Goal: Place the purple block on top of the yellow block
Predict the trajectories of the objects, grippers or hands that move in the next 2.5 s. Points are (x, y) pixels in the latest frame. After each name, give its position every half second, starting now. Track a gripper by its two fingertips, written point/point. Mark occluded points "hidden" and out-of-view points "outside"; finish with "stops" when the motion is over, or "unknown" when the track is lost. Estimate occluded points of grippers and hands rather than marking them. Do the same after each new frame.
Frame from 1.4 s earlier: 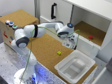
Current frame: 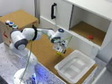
gripper: (61, 49)/(59, 48) (60, 49)/(58, 48) (60, 50)/(58, 49) (60, 50)/(58, 49) (62, 51)/(57, 49) (63, 49)/(58, 46)

